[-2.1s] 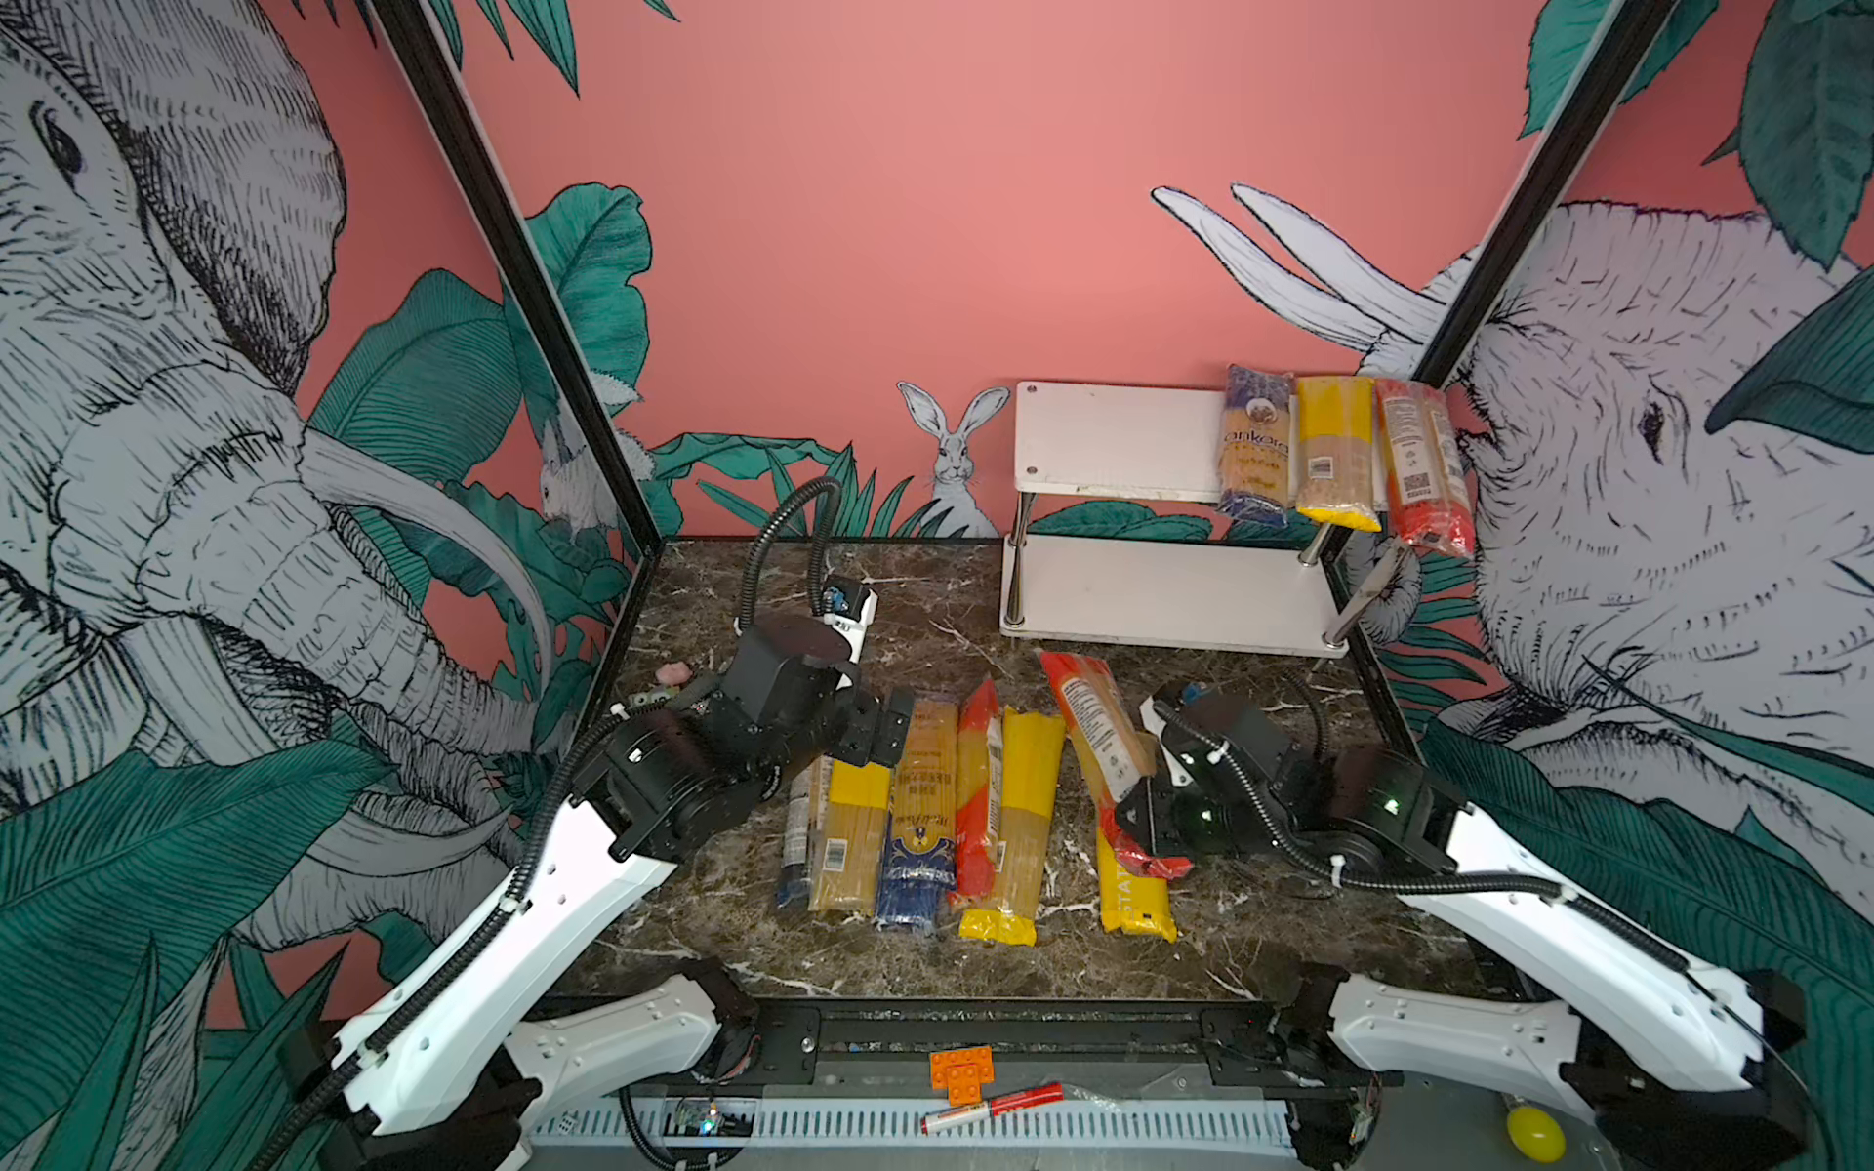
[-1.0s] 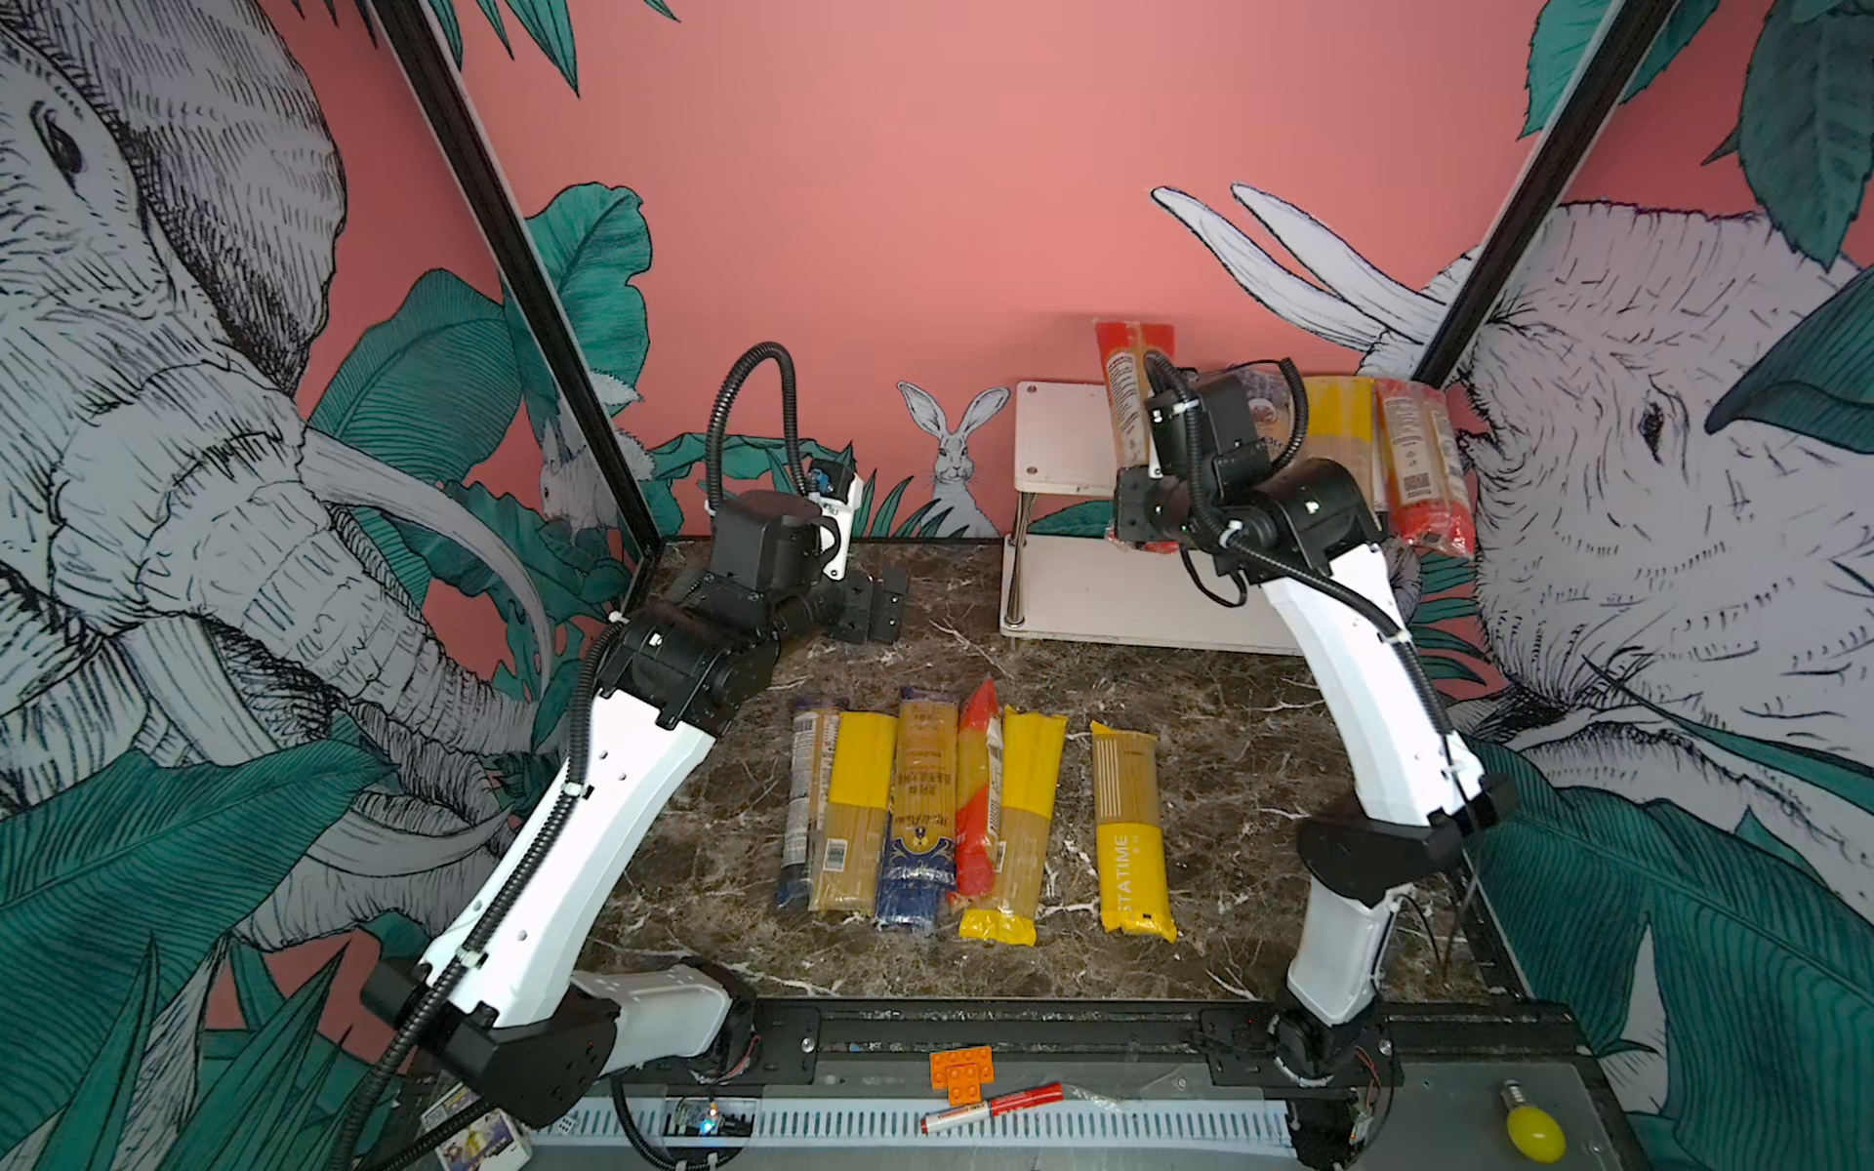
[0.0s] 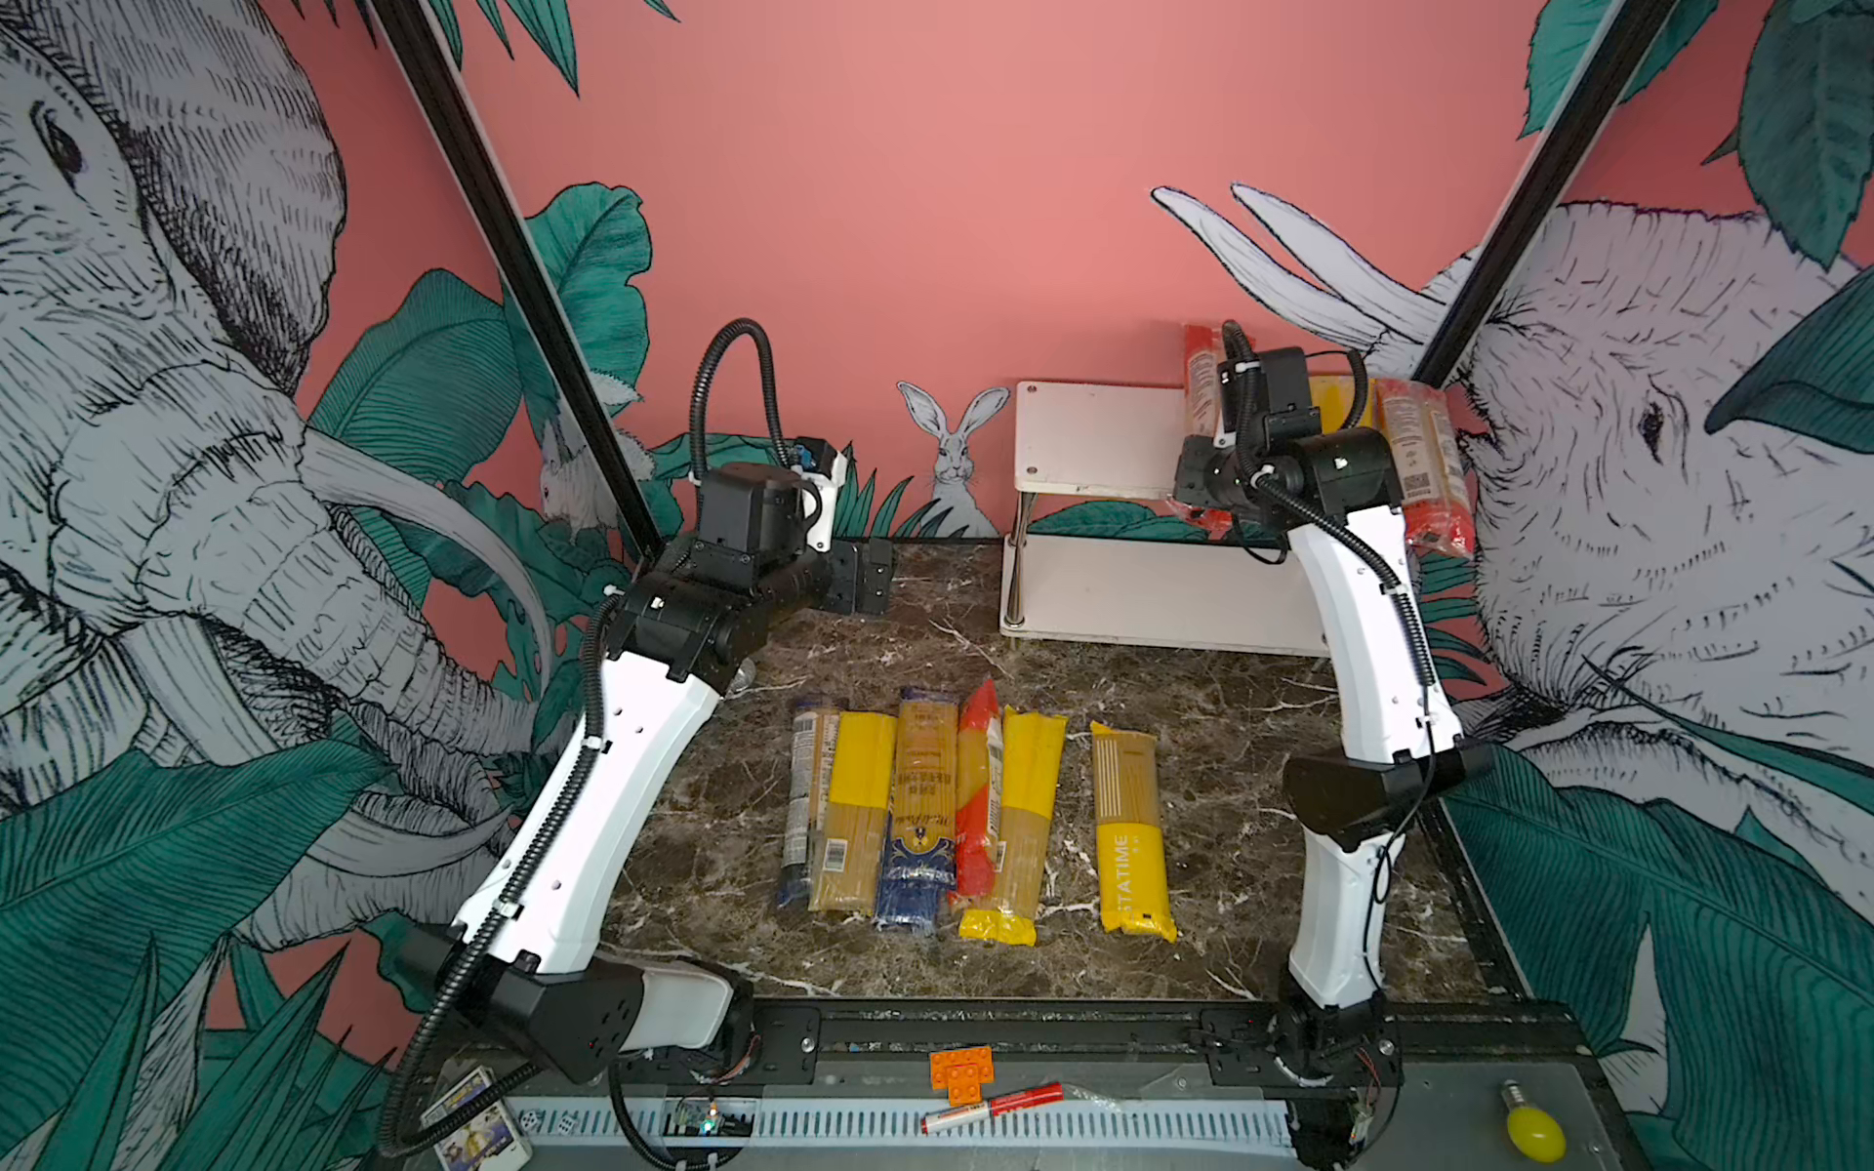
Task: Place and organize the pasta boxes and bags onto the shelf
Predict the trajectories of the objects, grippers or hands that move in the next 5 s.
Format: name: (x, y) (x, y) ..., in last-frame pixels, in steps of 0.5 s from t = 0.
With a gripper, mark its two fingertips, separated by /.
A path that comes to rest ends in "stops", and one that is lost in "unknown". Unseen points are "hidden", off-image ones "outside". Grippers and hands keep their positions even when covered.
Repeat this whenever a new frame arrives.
robot's left gripper: (814, 545)/(894, 558) (802, 554)/(885, 565) (792, 560)/(876, 570) (776, 582)/(862, 591) (798, 681)/(875, 691) (854, 802)/(927, 827) (932, 841)/(1006, 885) (939, 794)/(1013, 830) (943, 732)/(1014, 760) (933, 715)/(1003, 741) (902, 706)/(976, 732)
robot's right gripper: (1196, 473)/(1210, 475) (1194, 466)/(1236, 474) (1180, 442)/(1258, 458) (1186, 484)/(1276, 497) (1166, 718)/(1256, 725) (1140, 851)/(1226, 849) (1143, 898)/(1224, 899) (1114, 914)/(1190, 915) (1102, 888)/(1160, 892) (1101, 870)/(1120, 872) (1095, 885)/(1114, 886)

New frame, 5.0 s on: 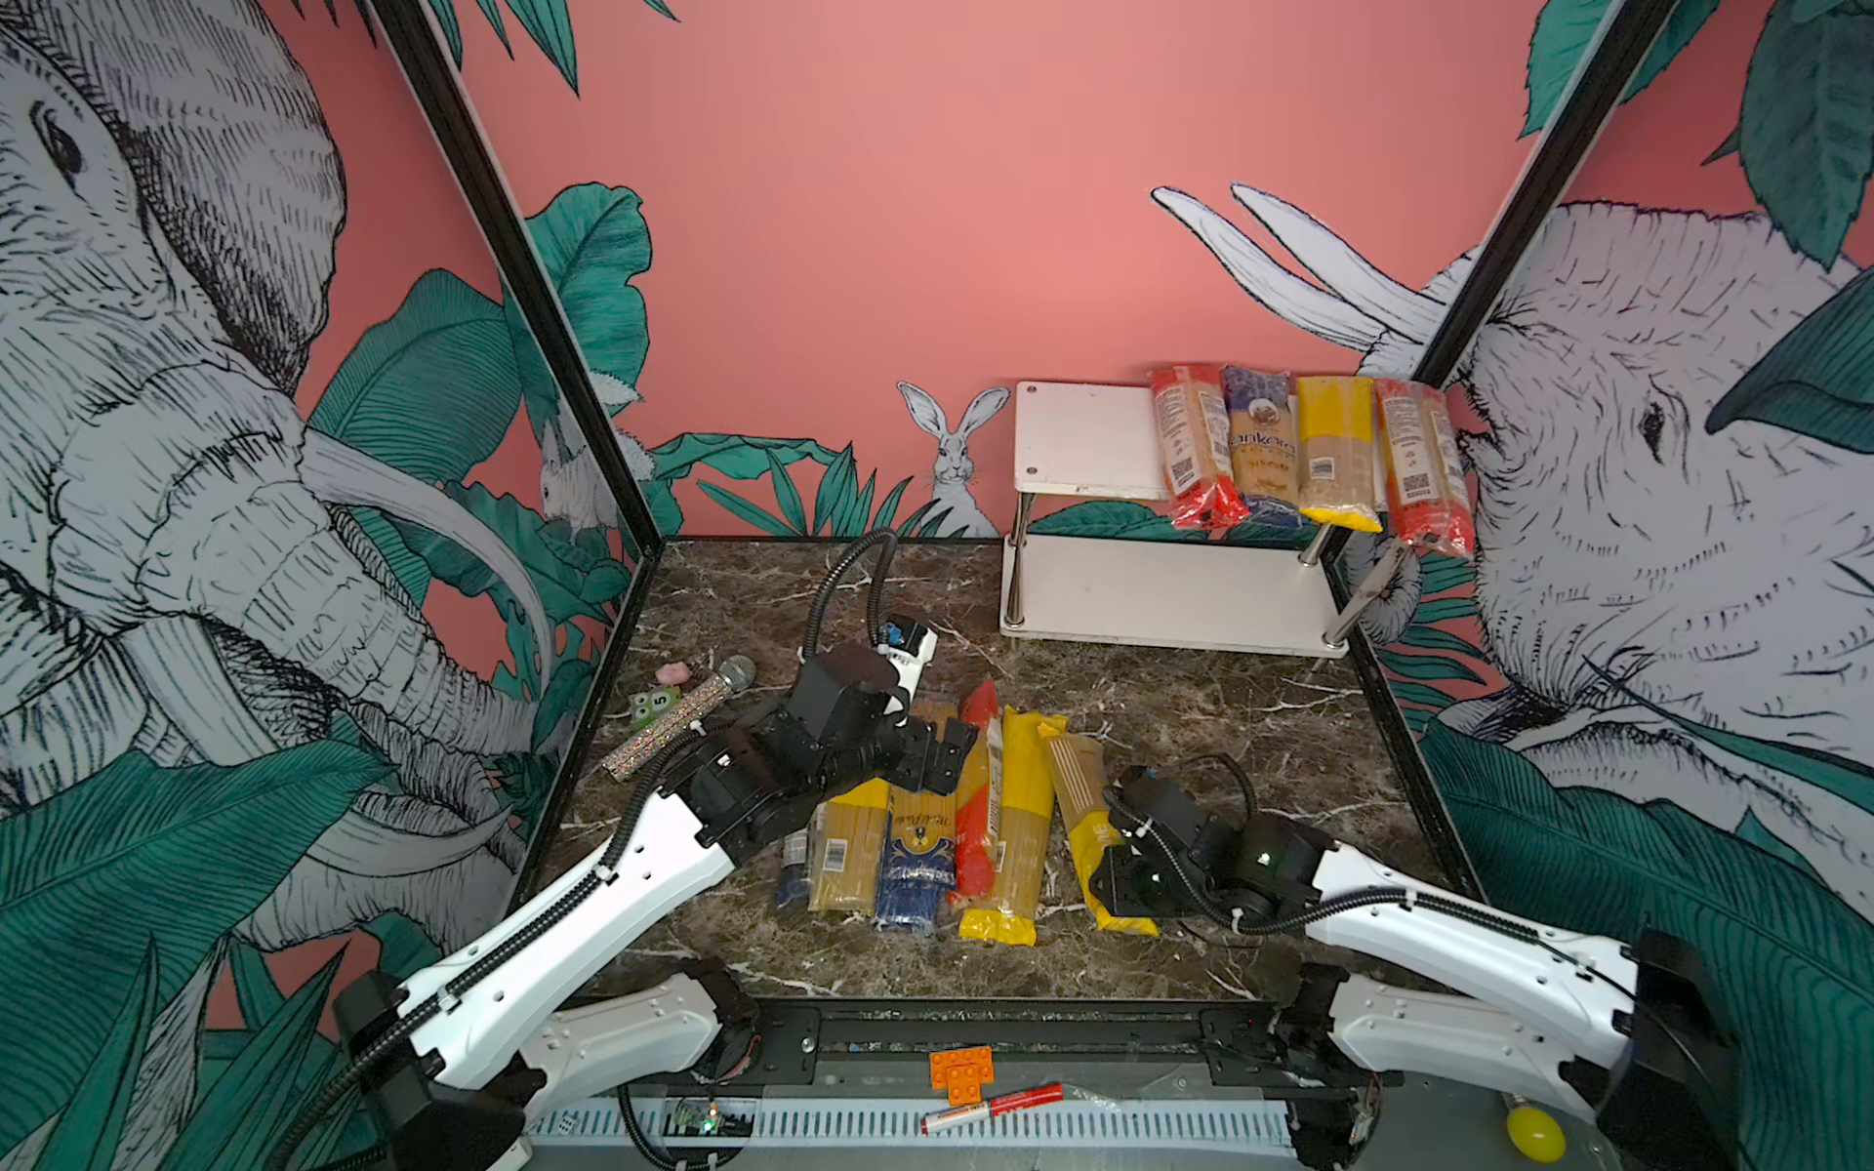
yellow Pastatime spaghetti bag: (1095, 828) (1107, 811) (1076, 725) (1044, 626) (1025, 498) (1092, 369) (1121, 389) (1121, 426) stops
robot's left gripper: (899, 706)/(973, 732) (856, 712)/(934, 737) (833, 685)/(917, 710) (833, 629)/(921, 656) (821, 552)/(906, 571) (820, 532)/(902, 547) (810, 528)/(892, 542) (796, 530)/(880, 543) (795, 559)/(877, 569) (816, 644)/(895, 653) (804, 785)/(881, 787)
robot's right gripper: (1096, 885)/(1114, 885) (1106, 869)/(1124, 871) (1085, 801)/(1104, 801) (1063, 700)/(1083, 696) (1047, 576)/(1069, 570) (1090, 460)/(1114, 456) (1105, 462)/(1127, 461) (1106, 450)/(1154, 451) (1130, 418)/(1203, 425) (1098, 545)/(1179, 538) (1106, 689)/(1195, 677)

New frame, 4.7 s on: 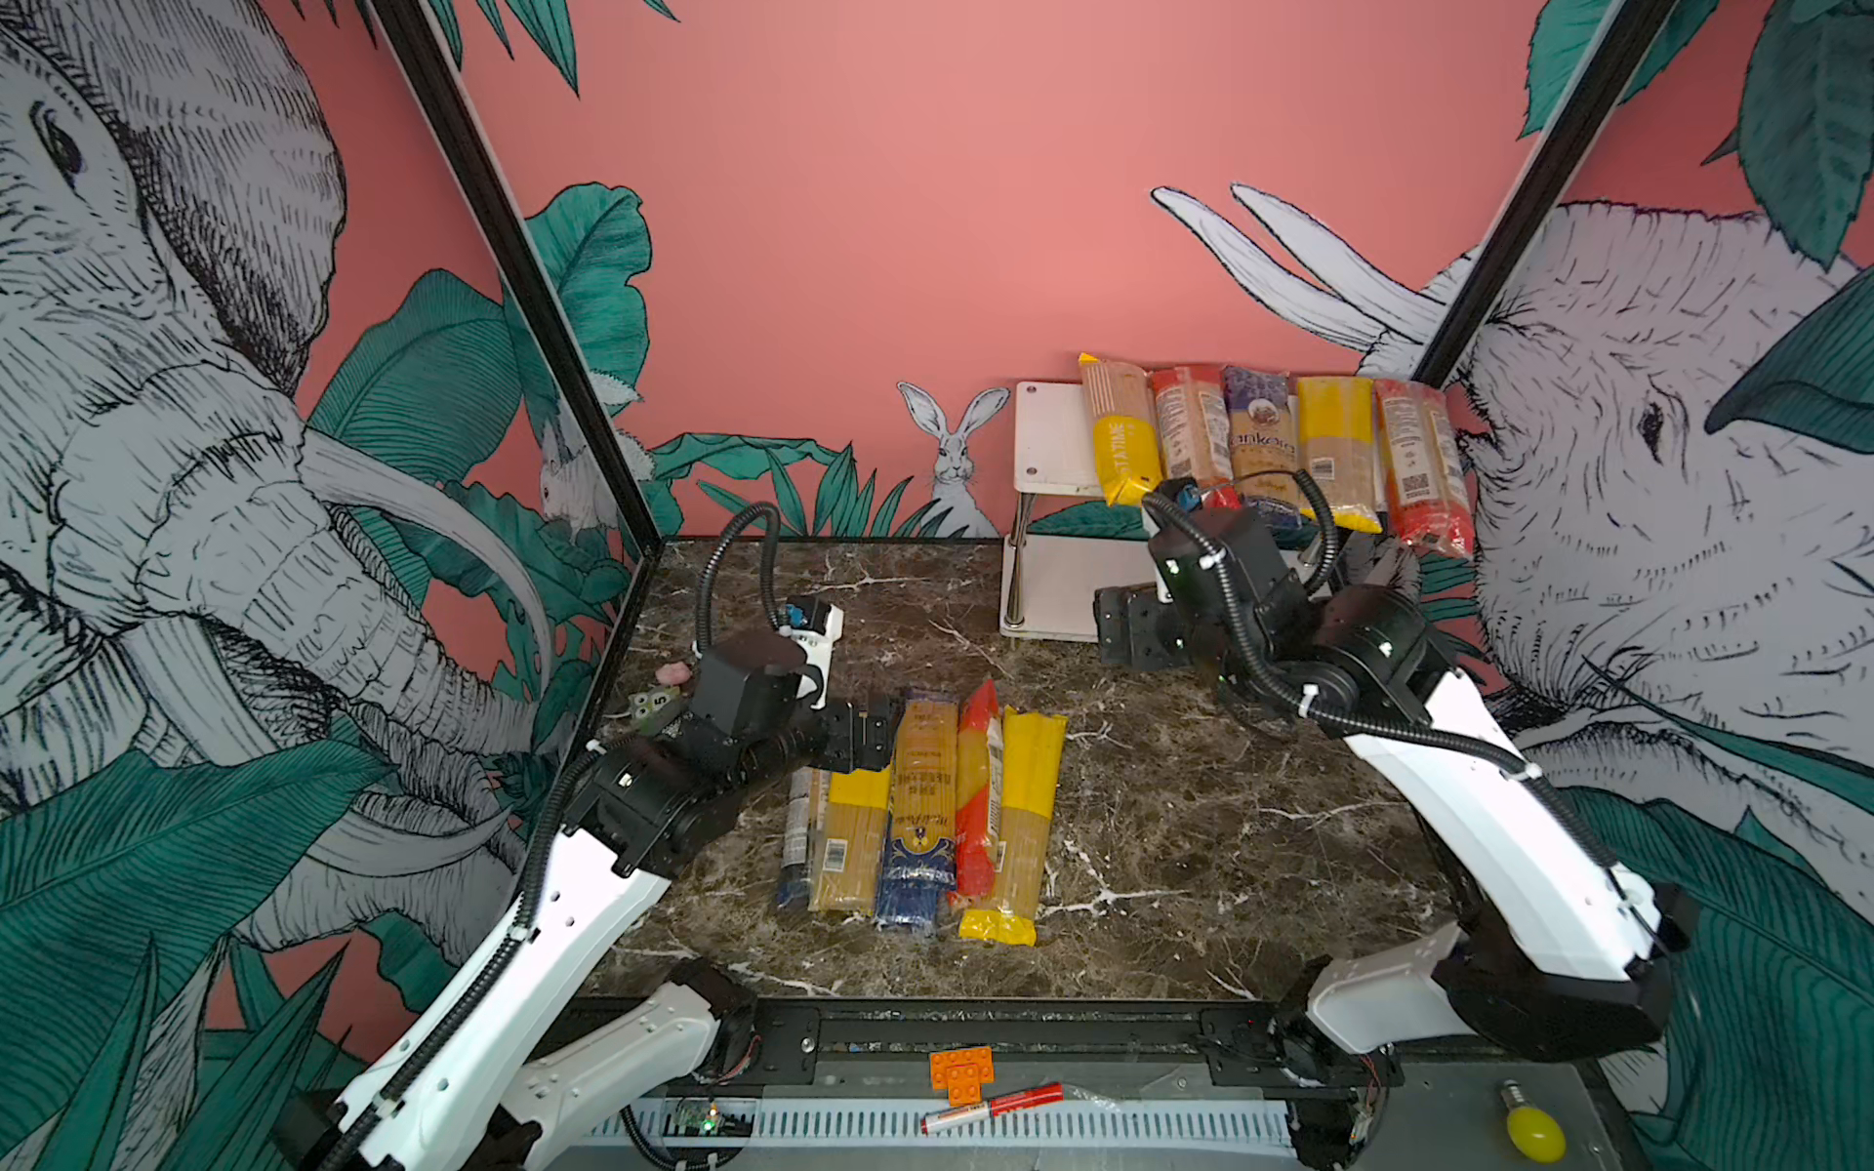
navy and clear spaghetti bag: (922, 811) (922, 811) (922, 811) (922, 811) (922, 810) (922, 805) (924, 788) (924, 747) (907, 670) (914, 586) (914, 512)
robot's left gripper: (821, 695)/(900, 704) (808, 815)/(884, 816) (843, 842)/(919, 848) (878, 836)/(952, 844) (889, 838)/(961, 847) (903, 836)/(931, 839) (896, 833)/(923, 837) (891, 794)/(919, 799) (882, 720)/(911, 724) (893, 640)/(923, 645) (882, 571)/(912, 574)
robot's right gripper: (1096, 607)/(1180, 597) (1108, 714)/(1196, 702) (1112, 744)/(1197, 732) (1119, 745)/(1206, 735) (1145, 754)/(1233, 746) (1163, 757)/(1252, 750) (1180, 768)/(1269, 760) (1190, 779)/(1279, 774) (1155, 755)/(1244, 748) (1153, 736)/(1242, 733) (1131, 713)/(1221, 713)

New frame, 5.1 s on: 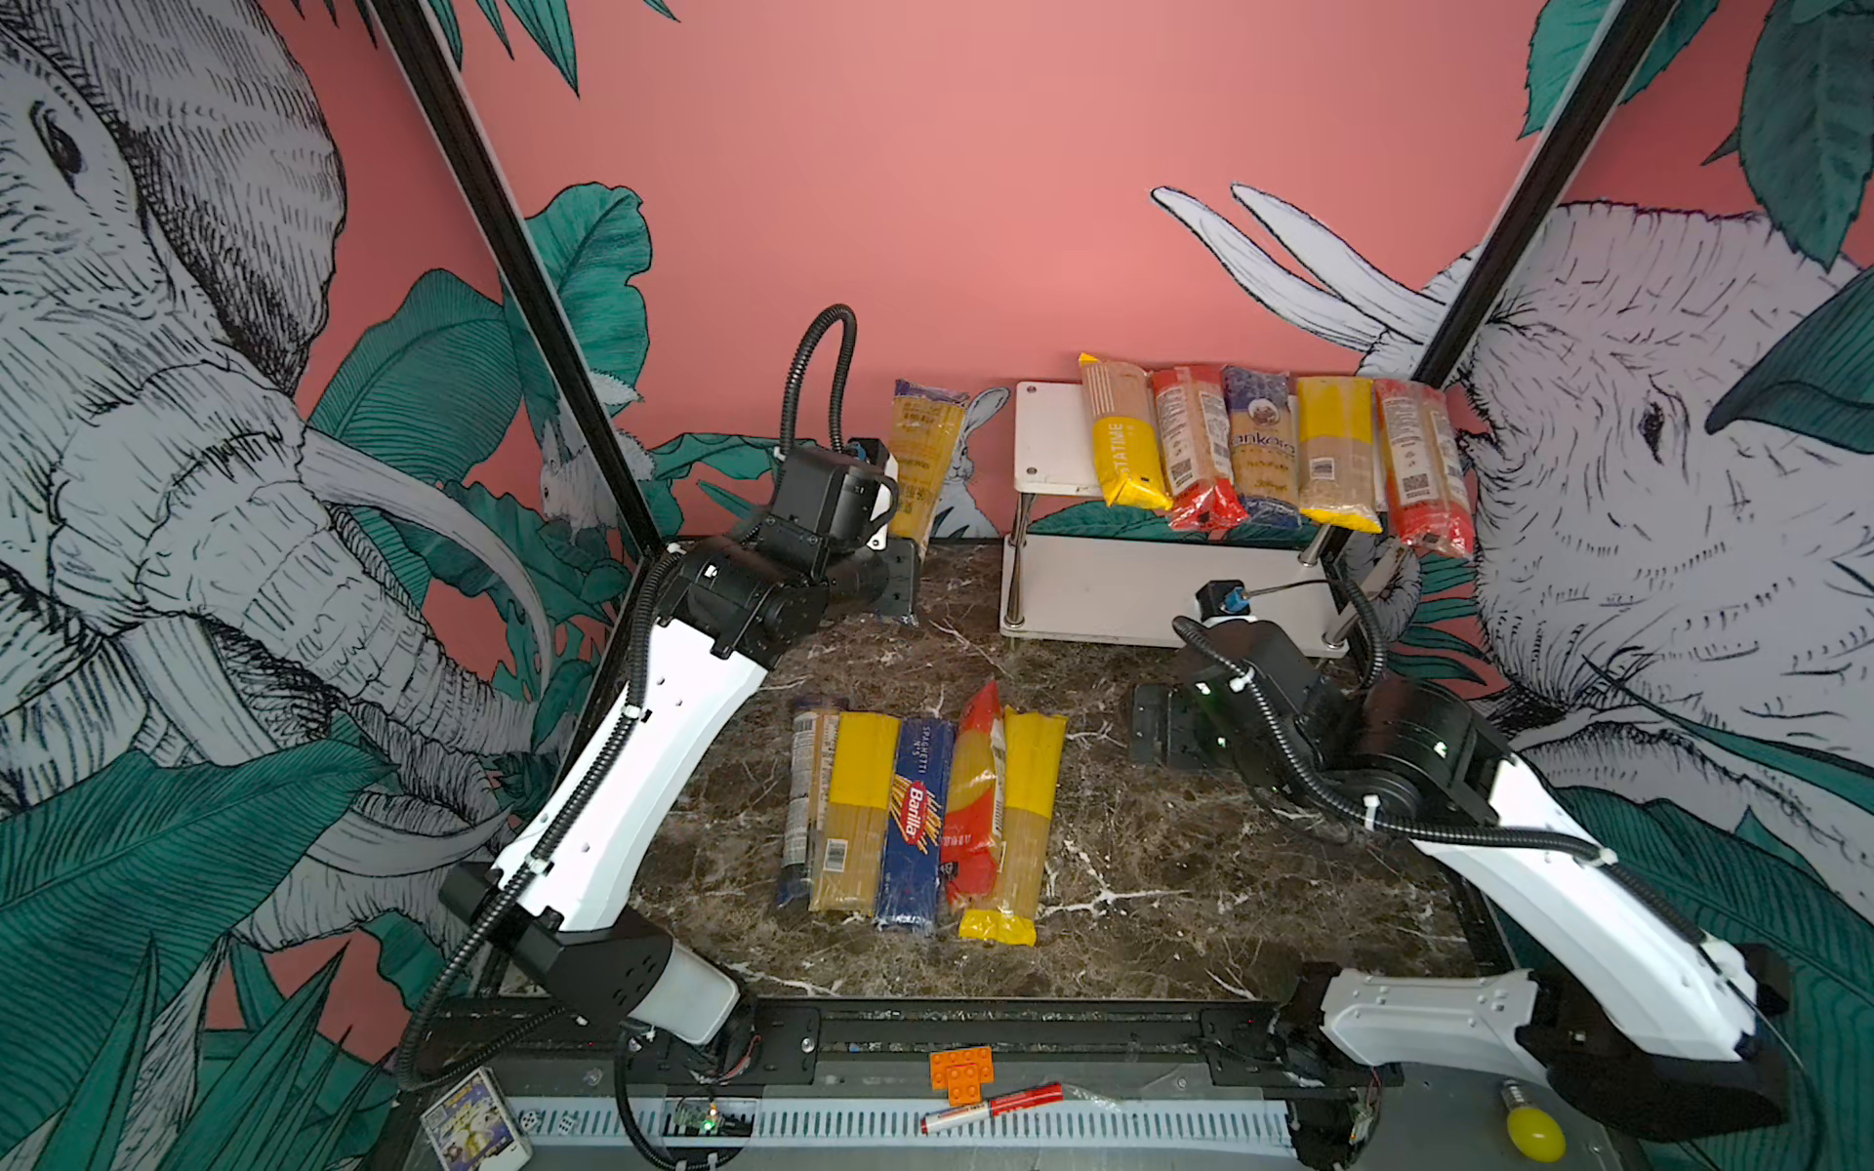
navy and clear spaghetti bag: (914, 498) (902, 454) (908, 416) (974, 400) (1023, 397) (1044, 401) (1055, 421) stops
robot's left gripper: (886, 563)/(916, 565) (884, 514)/(912, 513) (905, 475)/(930, 467) (987, 452)/(1011, 444) (1023, 453)/(1046, 444) (1050, 451)/(1073, 442) (1049, 438)/(1092, 420) (1037, 428)/(1089, 412) (890, 513)/(972, 512) (818, 599)/(904, 599) (786, 630)/(870, 629)
robot's right gripper: (1123, 702)/(1213, 702) (1083, 666)/(1171, 668) (1102, 621)/(1191, 629) (1158, 601)/(1250, 608) (1166, 619)/(1255, 625) (1168, 618)/(1256, 624) (1189, 630)/(1277, 640) (1181, 628)/(1267, 638) (1144, 654)/(1223, 657) (1098, 681)/(1175, 674) (1048, 744)/(1125, 733)

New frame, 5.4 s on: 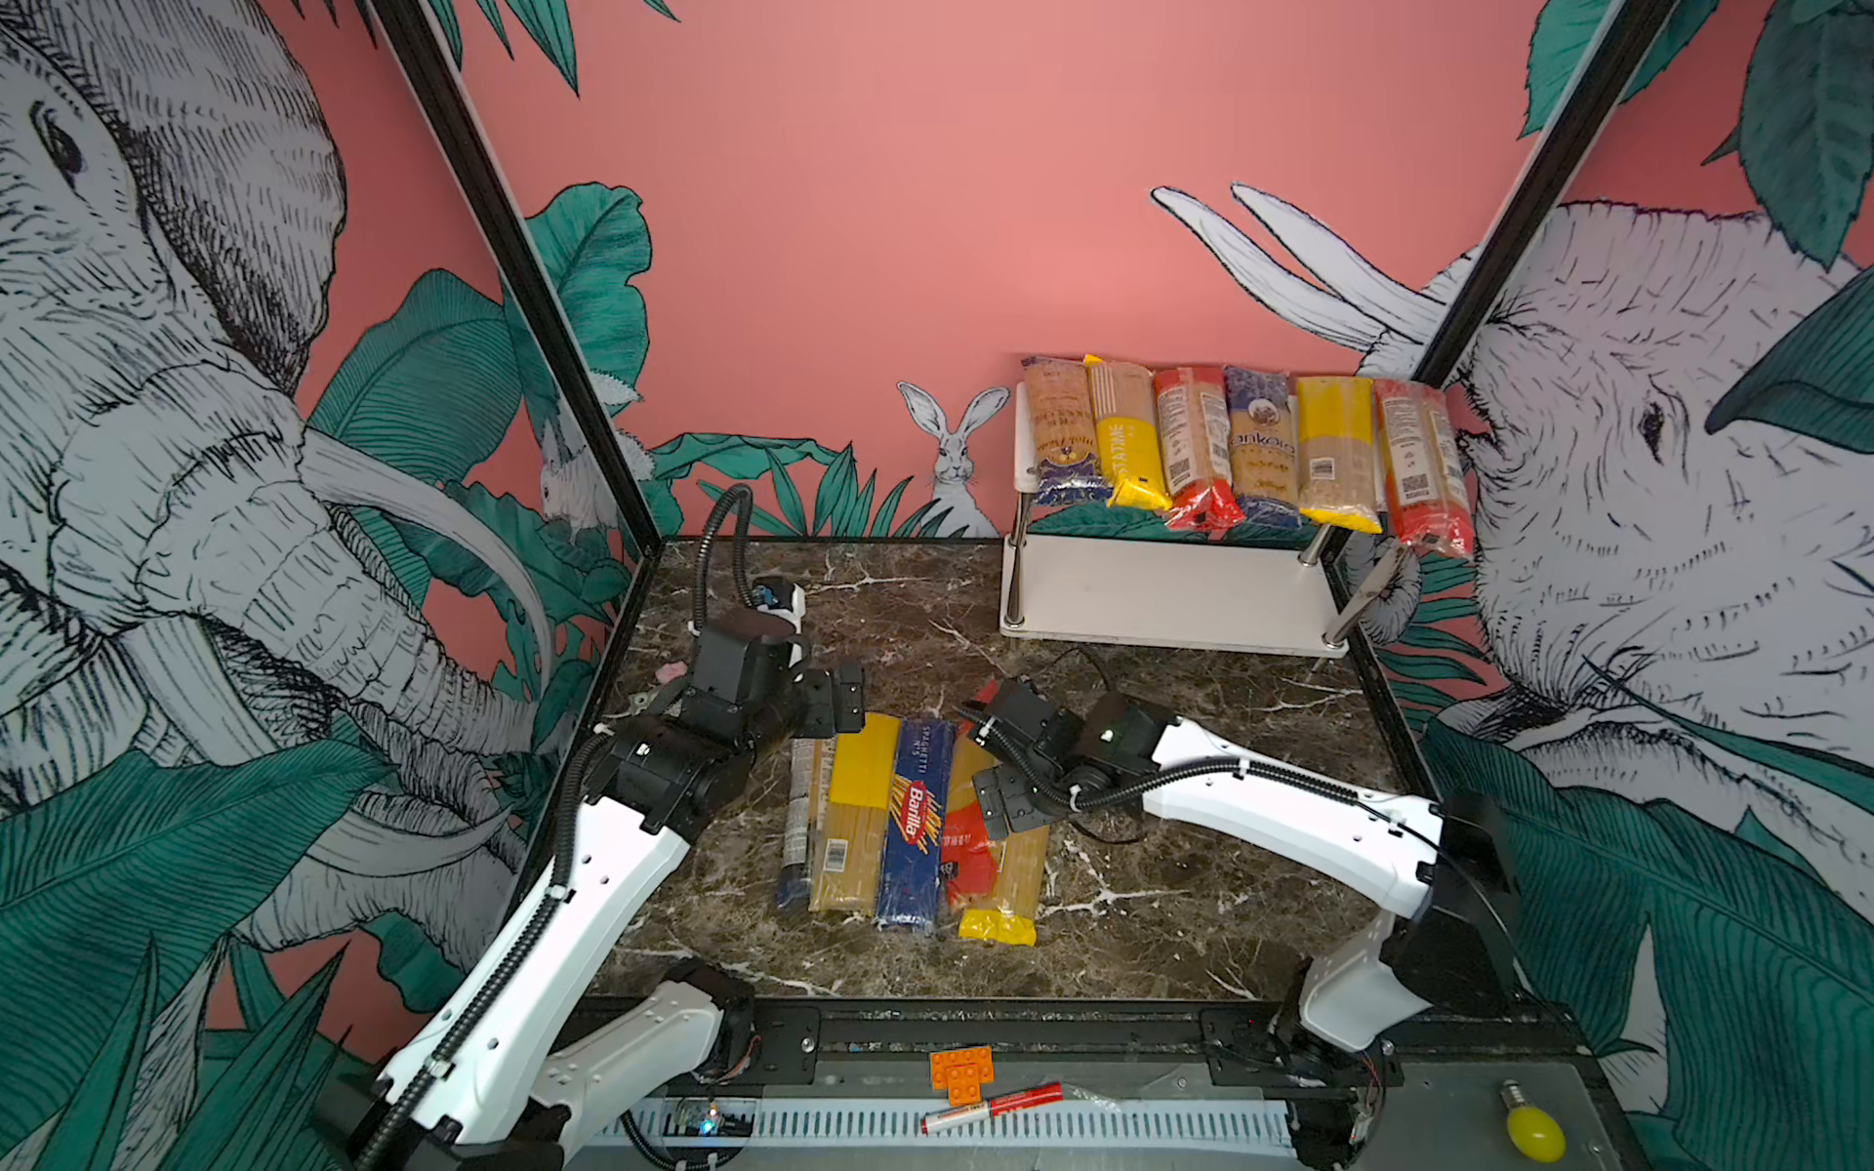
red spaghetti bag: (975, 790) (975, 790) (975, 790) (975, 790) (976, 782) (987, 767) (975, 775) (974, 773) (974, 770) (996, 772) (1055, 799)
yellow spaghetti bag with barcode: (1016, 828) (1016, 828) (1016, 828) (1016, 828) (1017, 828) (1025, 828) (1025, 828) (1025, 828) (1027, 828) (1039, 829) (1066, 831)
robot's left gripper: (779, 676)/(860, 674) (740, 724)/(822, 709) (717, 742)/(803, 726) (728, 727)/(816, 718) (734, 708)/(821, 698) (757, 669)/(843, 662) (753, 665)/(840, 658) (723, 677)/(814, 672) (716, 682)/(808, 680) (712, 684)/(805, 682) (753, 670)/(839, 667)
robot's right gripper: (992, 805)/(1068, 786) (946, 838)/(1020, 812) (948, 883)/(1021, 855) (932, 893)/(1004, 864) (964, 866)/(1013, 847) (1009, 843)/(1061, 823) (971, 811)/(1033, 785) (951, 839)/(1011, 815) (949, 849)/(1003, 825) (1005, 845)/(1023, 837) (1070, 874)/(1119, 854)

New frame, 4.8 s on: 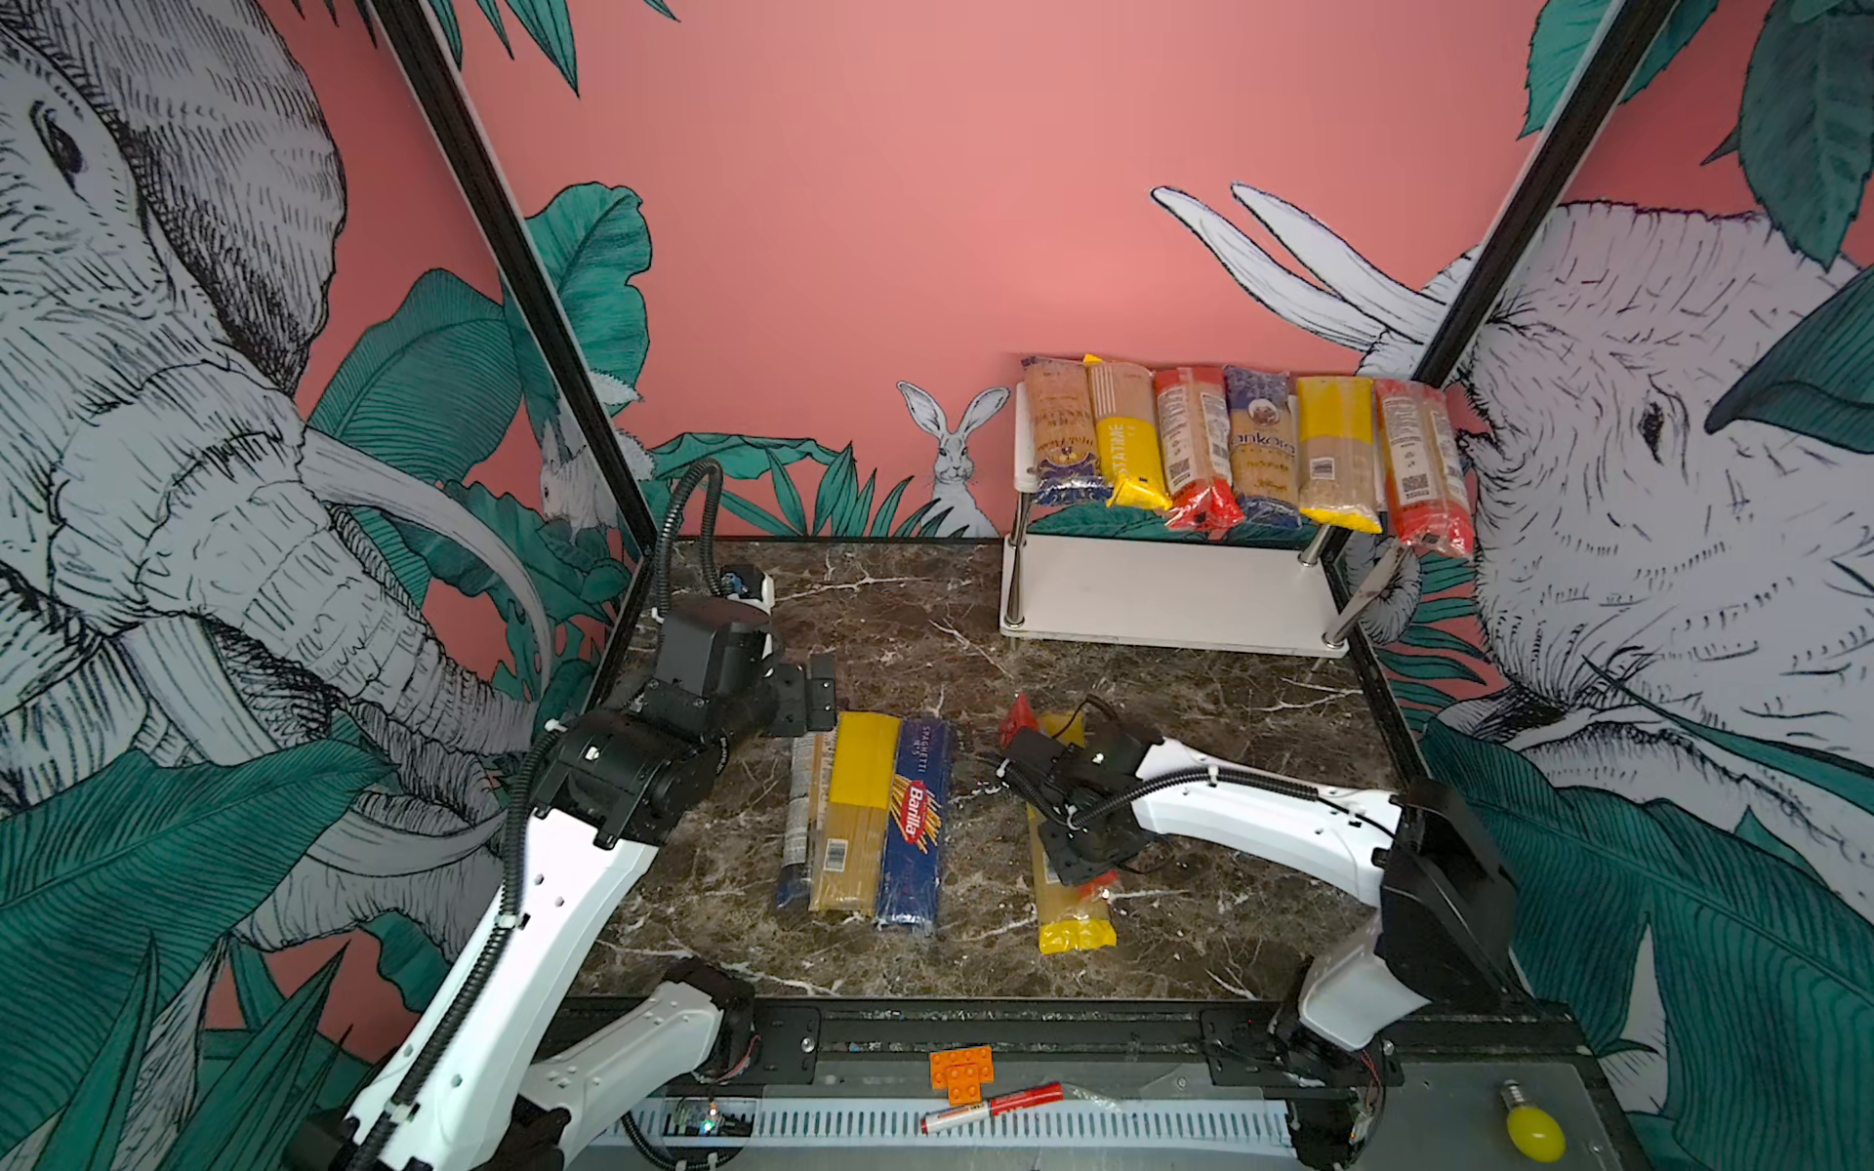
red spaghetti bag: (1057, 796) (1052, 804) (1047, 807) (1085, 775) (1145, 725) (1201, 677) (1208, 637) (1230, 618) (1269, 608) (1280, 595) (1288, 591)
robot's left gripper: (740, 672)/(829, 669) (753, 677)/(839, 672) (742, 681)/(830, 674) (743, 683)/(830, 677) (748, 664)/(836, 662) (787, 612)/(870, 619) (784, 580)/(868, 592) (799, 557)/(881, 563) (810, 536)/(891, 538) stops
robot's right gripper: (1078, 865)/(1101, 855) (1054, 873)/(1117, 851) (1051, 878)/(1093, 862) (1084, 866)/(1102, 861) (1124, 829)/(1142, 827) (1206, 729)/(1225, 728) (1224, 675)/(1239, 670) (1245, 667)/(1261, 664) (1271, 665)/(1289, 663) (1275, 644)/(1296, 642) (1273, 610)/(1328, 604)

